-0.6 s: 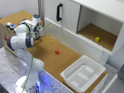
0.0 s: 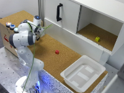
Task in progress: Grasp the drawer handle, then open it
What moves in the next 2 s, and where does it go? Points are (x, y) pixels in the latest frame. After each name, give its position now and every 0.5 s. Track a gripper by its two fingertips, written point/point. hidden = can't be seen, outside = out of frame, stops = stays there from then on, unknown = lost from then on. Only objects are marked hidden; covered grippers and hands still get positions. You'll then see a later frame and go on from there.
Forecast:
gripper: (39, 36)/(34, 32) (38, 36)/(33, 32) (36, 35)/(35, 33) stops

